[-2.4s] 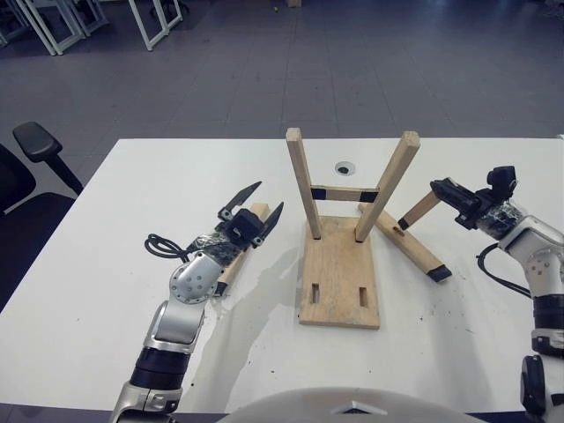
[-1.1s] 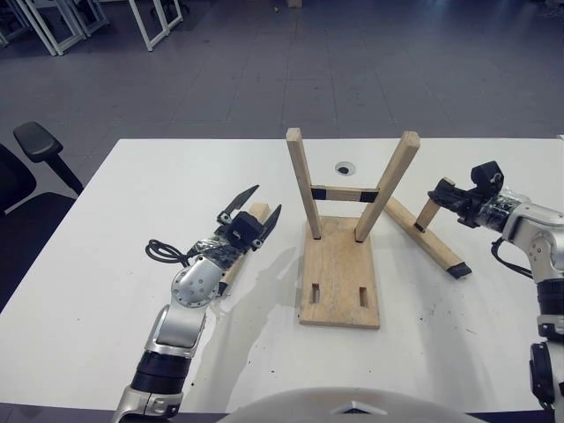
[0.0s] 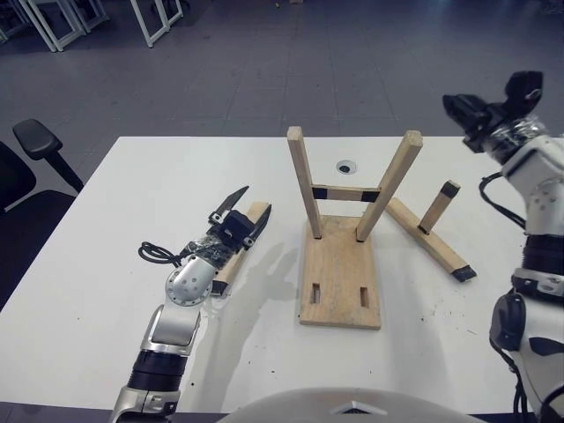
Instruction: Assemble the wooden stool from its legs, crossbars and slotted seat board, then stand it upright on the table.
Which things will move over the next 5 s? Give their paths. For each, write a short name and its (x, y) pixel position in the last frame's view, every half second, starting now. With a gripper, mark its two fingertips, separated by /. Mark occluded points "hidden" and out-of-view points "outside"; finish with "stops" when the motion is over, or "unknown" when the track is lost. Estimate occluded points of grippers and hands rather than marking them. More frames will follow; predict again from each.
slotted wooden leg: (429, 240) (429, 240) (428, 240) (439, 197) (445, 123) (408, 70) (345, 96) (318, 117) (292, 159) (284, 219) (296, 242)
short wooden crossbar with black ends: (439, 207) (436, 208) (433, 209) (459, 168) (490, 83) (484, 19) (435, 52) (396, 66) (360, 122) (345, 212) (353, 243)
left gripper: (248, 186)/(271, 204) (249, 187)/(271, 205) (250, 188)/(272, 206) (217, 160)/(244, 172) (232, 114)/(254, 117) (318, 91)/(329, 88) (354, 121)/(368, 120) (347, 135)/(359, 137) (326, 172)/(339, 183) (303, 229)/(318, 250) (311, 247)/(323, 272)
right gripper: (443, 97)/(457, 95) (435, 170)/(453, 165) (427, 244)/(448, 235) (436, 218)/(456, 212) (444, 145)/(463, 142) (422, 110)/(438, 106) (383, 163)/(393, 154) (370, 185)/(374, 172) (367, 237)/(365, 218) (373, 314)/(370, 288) (376, 336)/(372, 309)

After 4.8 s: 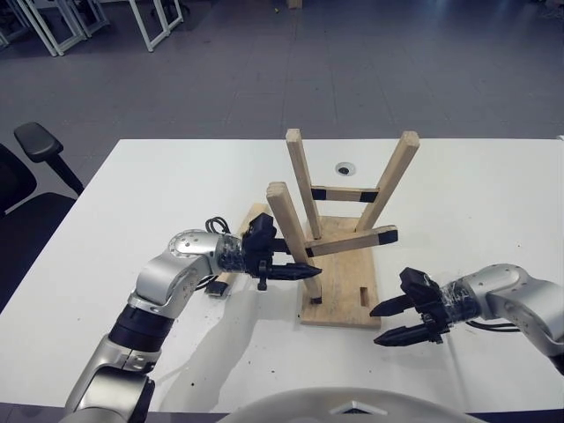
wooden stool seat with two fitted legs: (344, 236) (345, 231) (345, 226) (346, 220) (349, 218) (350, 218) (350, 217) (350, 216) (353, 212) stops
slotted wooden leg: (294, 241) (298, 244) (302, 246) (306, 249) (311, 248) (313, 248) (312, 247) (310, 242) (311, 235) stops
short wooden crossbar with black ends: (352, 241) (354, 245) (356, 248) (359, 252) (364, 251) (367, 251) (366, 250) (362, 244) stops
slotted wooden leg: (238, 249) (238, 249) (238, 249) (238, 249) (238, 249) (238, 249) (238, 249) (238, 249) (238, 249) (237, 249) (234, 208)
left gripper: (308, 247)/(322, 271) (314, 247)/(324, 272) (319, 248)/(326, 273) (324, 249)/(329, 274) (327, 249)/(331, 278) (322, 143)/(336, 169) (322, 37)/(346, 62) (335, 169)/(347, 204) (227, 131)/(254, 143) (223, 215)/(242, 224) (215, 233)/(233, 238)
right gripper: (374, 341)/(369, 314) (378, 328)/(377, 302) (383, 315)/(385, 290) (388, 301)/(393, 278) (397, 242)/(411, 225) (395, 226)/(412, 212) (389, 237)/(405, 223) (391, 232)/(405, 216) (393, 195)/(412, 185) (395, 187)/(415, 177) (400, 165)/(419, 158)

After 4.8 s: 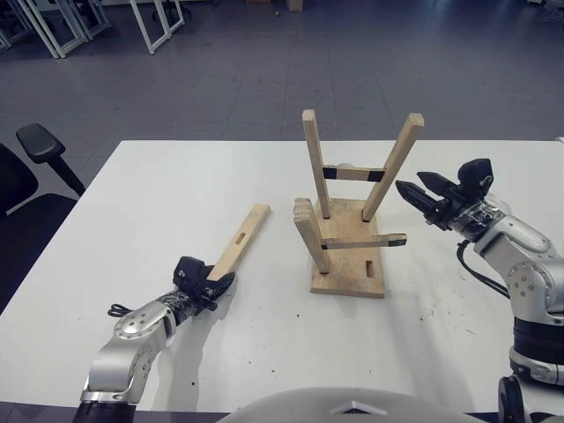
wooden stool seat with two fitted legs: (353, 212) (353, 212) (353, 212) (353, 212) (353, 212) (353, 212) (354, 208) (361, 192) (365, 181) (364, 183) (351, 197)
slotted wooden leg: (311, 235) (311, 235) (311, 235) (311, 235) (311, 235) (311, 235) (305, 225) (298, 191) (303, 172) (299, 178) (290, 211)
short wooden crossbar with black ends: (364, 241) (364, 241) (364, 241) (364, 241) (364, 241) (364, 241) (356, 236) (341, 211) (337, 194) (337, 202) (338, 224)
slotted wooden leg: (237, 249) (255, 148) (367, 72) (420, 88) (450, 86) (453, 174) (417, 221) (390, 209) (379, 199) (381, 204) (390, 217)
left gripper: (220, 266)/(234, 273) (226, 185)/(248, 190) (292, 132)/(318, 148) (309, 158)/(332, 181) (278, 64)/(285, 79) (256, 163)/(271, 179) (252, 170)/(273, 187) (228, 59)/(261, 76) (317, 96)/(343, 123) (330, 150)/(343, 182) (360, 184)/(349, 220)
right gripper: (396, 182)/(417, 173) (394, 144)/(411, 139) (356, 125)/(368, 122) (357, 132)/(350, 122) (395, 106)/(385, 100) (408, 200)/(411, 187) (379, 242)/(388, 229) (358, 231)/(375, 217) (351, 219)/(369, 206) (352, 225)/(370, 211) (360, 243)/(375, 222)

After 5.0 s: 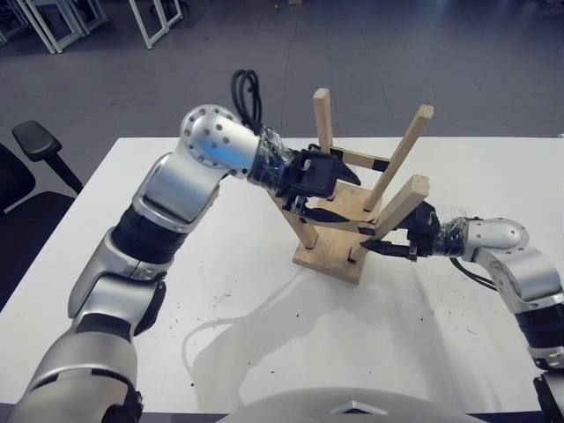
wooden stool seat with two fitted legs: (351, 197) (342, 200) (344, 204) (340, 204) (339, 204) (338, 203) (337, 202) (333, 197) (331, 194) (331, 191) (332, 204)
slotted wooden leg: (290, 211) (279, 220) (280, 223) (279, 222) (278, 220) (277, 218) (277, 217) (270, 205) (267, 198) (271, 197) (272, 219)
short wooden crossbar with black ends: (338, 224) (330, 231) (330, 233) (328, 230) (327, 230) (326, 230) (325, 231) (317, 223) (312, 218) (315, 216) (289, 210)
slotted wooden leg: (390, 217) (382, 221) (383, 225) (381, 230) (379, 230) (376, 228) (374, 227) (363, 223) (357, 221) (360, 216) (300, 192)
left gripper: (360, 184)/(349, 220) (354, 219)/(348, 237) (356, 231)/(352, 242) (355, 228)/(350, 235) (354, 226)/(349, 238) (353, 226)/(348, 243) (361, 202)/(356, 230) (223, 36)/(246, 42) (166, 75)/(196, 77) (175, 116)/(203, 118) (149, 91)/(179, 94)
right gripper: (360, 243)/(375, 222) (351, 250)/(369, 225) (352, 253)/(371, 228) (351, 256)/(370, 232) (349, 256)/(369, 232) (348, 255)/(367, 231) (346, 255)/(366, 230) (336, 241)/(351, 215) (326, 103)/(342, 72) (338, 53)/(356, 34) (320, 165)/(329, 132)

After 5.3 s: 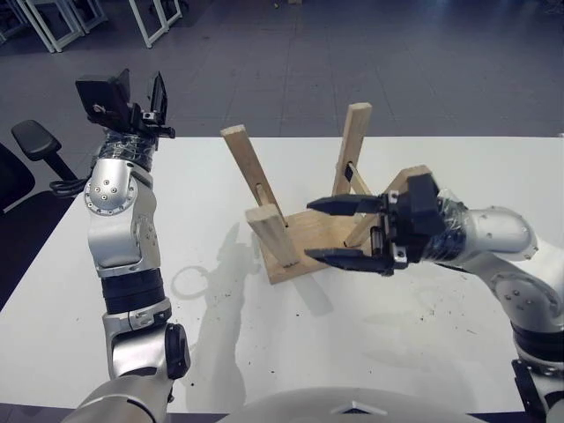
wooden stool seat with two fitted legs: (333, 215) (337, 213) (340, 211) (340, 211) (350, 237) (367, 228) (374, 211) (374, 211) (374, 211) (361, 164) (353, 122)
slotted wooden leg: (272, 235) (269, 233) (265, 230) (265, 230) (263, 228) (290, 194) (310, 170) (311, 169) (311, 169) (303, 138) (297, 117)
short wooden crossbar with black ends: (269, 207) (268, 204) (268, 201) (268, 201) (270, 212) (293, 203) (307, 192) (308, 191) (309, 191) (300, 163) (296, 141)
slotted wooden leg: (255, 175) (257, 174) (259, 173) (259, 173) (272, 200) (295, 215) (306, 212) (307, 211) (308, 210) (297, 191) (293, 168)
left gripper: (127, 69)/(159, 71) (179, 123)/(202, 145) (231, 178)/(244, 218) (259, 199)/(271, 234) (256, 194)/(269, 210) (244, 143)/(252, 158) (259, 172)/(267, 199) (289, 225)/(299, 255) (306, 236)/(311, 254) (286, 182)/(289, 182) (279, 124)/(282, 111)
right gripper: (304, 252)/(307, 205) (375, 192)/(381, 160) (447, 131)/(456, 115) (416, 192)/(421, 170) (411, 195)/(418, 179) (411, 164)/(417, 164) (423, 175)/(434, 175) (435, 221)/(449, 205) (411, 247)/(423, 221) (409, 167)/(416, 164) (405, 98)/(409, 121)

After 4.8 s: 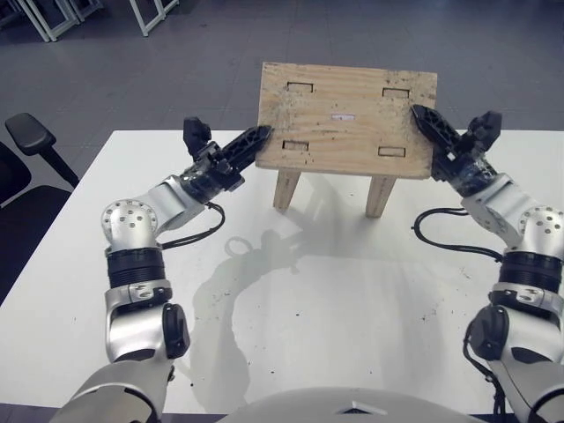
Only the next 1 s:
wooden stool seat with two fitted legs: (351, 129) (355, 111) (345, 115)
slotted wooden leg: (288, 176) (301, 157) (287, 158)
left gripper: (269, 139)/(272, 128) (293, 101)/(296, 85) (268, 101)/(259, 77)
right gripper: (412, 107)/(416, 120) (393, 85)/(399, 123) (439, 57)/(426, 90)

